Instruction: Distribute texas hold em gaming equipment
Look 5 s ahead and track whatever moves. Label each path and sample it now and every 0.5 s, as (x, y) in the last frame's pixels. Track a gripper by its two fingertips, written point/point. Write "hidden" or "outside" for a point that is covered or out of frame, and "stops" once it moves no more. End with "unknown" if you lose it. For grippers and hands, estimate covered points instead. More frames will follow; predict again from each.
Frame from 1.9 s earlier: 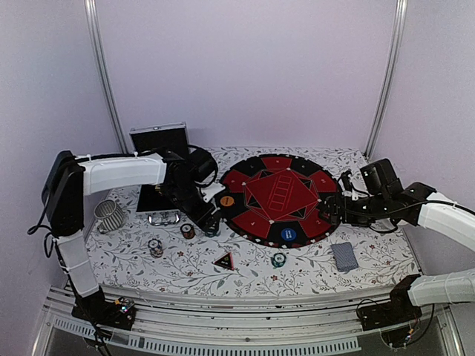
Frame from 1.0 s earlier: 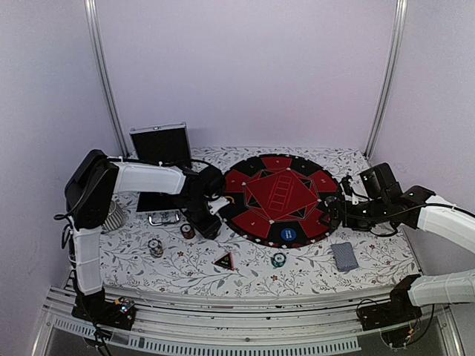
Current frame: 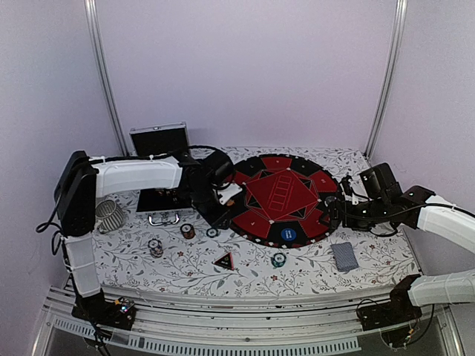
green poker chip stack: (224, 224) hidden hidden hidden hidden hidden (298, 274) stops
robot's left gripper: (219, 221)/(226, 228) (289, 261)/(293, 272) (301, 273)/(304, 284) (295, 271)/(299, 282) (292, 268)/(297, 282) (301, 255)/(308, 275) (203, 190)/(224, 206) (171, 213)/(194, 222) (179, 223)/(198, 230) (183, 227)/(194, 232) (185, 224)/(193, 228)

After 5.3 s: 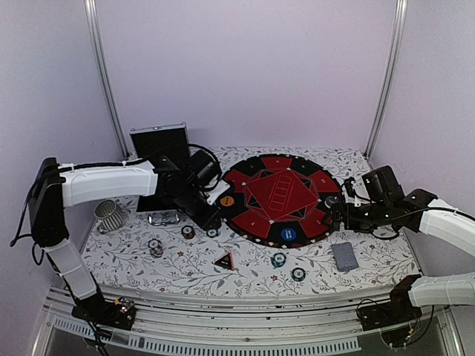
robot's left gripper: (211, 220)/(219, 227) (254, 268)/(259, 277) (266, 273)/(271, 283) (265, 269)/(272, 284) (267, 243)/(276, 262) (178, 209)/(200, 221) (179, 222)/(200, 232) (182, 228)/(198, 235) (182, 229)/(198, 237) (187, 233)/(195, 237) (195, 224)/(203, 229)

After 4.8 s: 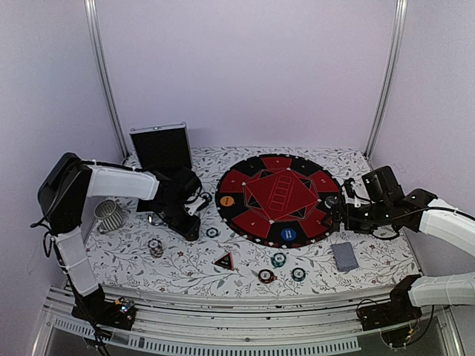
red and black poker chip stack: (191, 234) hidden hidden hidden (209, 212) (209, 212) (209, 212) (209, 212) (209, 212) (209, 212) hidden
robot's left gripper: (188, 233)/(196, 238) (206, 213)/(214, 218) (206, 210)/(213, 215) (203, 204)/(216, 212) (182, 183)/(202, 191) (146, 222)/(174, 229) (144, 244)/(170, 249) (151, 246)/(166, 249) (149, 246)/(160, 247) (191, 220)/(202, 226) (252, 245)/(259, 253)

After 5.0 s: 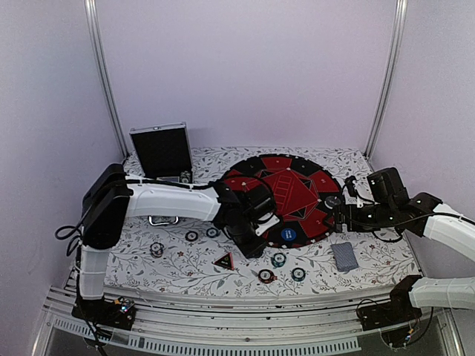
robot's left gripper: (252, 247)/(259, 255) (258, 254)/(264, 263) (258, 245)/(268, 260) (181, 207)/(207, 219) (142, 242)/(169, 243) (148, 252)/(164, 252) (149, 252)/(166, 252) (155, 253)/(164, 252) (159, 229)/(170, 230) (187, 219)/(196, 222) (194, 219)/(203, 222)

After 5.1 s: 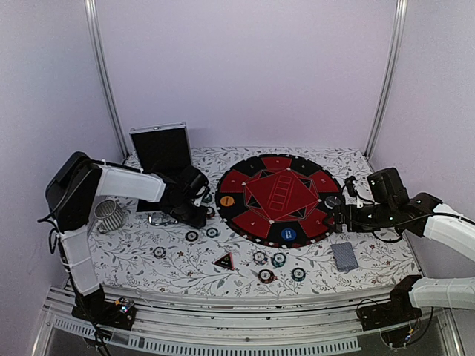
red and black poker chip stack: (266, 276) (266, 276) (266, 276) (266, 276) (266, 276) (266, 276) (266, 276) (284, 277) stops
white and blue poker chip stack: (160, 252) (160, 252) (160, 252) (160, 252) (160, 252) (160, 252) hidden (236, 243) stops
black and red triangular marker: (225, 262) (225, 262) (225, 262) (225, 262) (225, 262) (225, 262) (226, 263) (265, 296) (280, 306) stops
robot's left gripper: (194, 220)/(203, 224) (194, 221)/(205, 225) (193, 217)/(208, 222) (173, 211)/(195, 218) (150, 246)/(174, 250) (150, 250)/(170, 251) (154, 253)/(170, 254) (163, 253)/(163, 253) (164, 244)/(164, 244) (176, 239)/(181, 240) (220, 259)/(227, 270)
robot's right gripper: (323, 222)/(346, 223) (323, 222)/(346, 223) (323, 222)/(346, 223) (323, 222)/(346, 223) (323, 222)/(346, 223) (323, 222)/(346, 222) (323, 222)/(346, 222) (323, 222)/(346, 222) (323, 222)/(346, 222) (310, 240)/(324, 238) (281, 294)/(293, 290)

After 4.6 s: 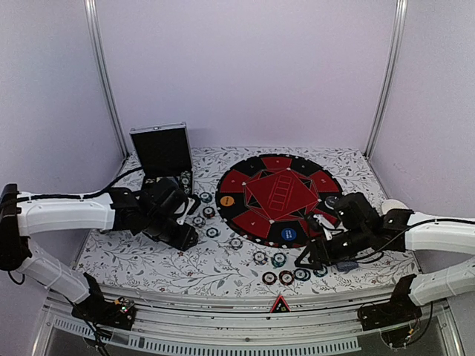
black and red triangular marker: (280, 306) (280, 306) (278, 306) (271, 306) (258, 306) (252, 306) (250, 300) (232, 274) (225, 273) stops
robot's left gripper: (188, 239)/(197, 244) (225, 270)/(231, 282) (230, 284)/(235, 296) (231, 287)/(236, 298) (237, 294)/(240, 303) (244, 296)/(245, 303) (233, 276)/(236, 286) (198, 212)/(208, 220) (200, 187)/(213, 197) (191, 179)/(211, 195) (185, 176)/(205, 190)
robot's right gripper: (296, 264)/(309, 261) (281, 298)/(293, 294) (284, 306)/(295, 302) (274, 309)/(281, 305) (258, 308)/(262, 305) (255, 305)/(257, 304) (257, 302)/(259, 302) (232, 271)/(237, 270) (248, 237)/(276, 231) (329, 249)/(359, 250) (334, 261)/(364, 261)

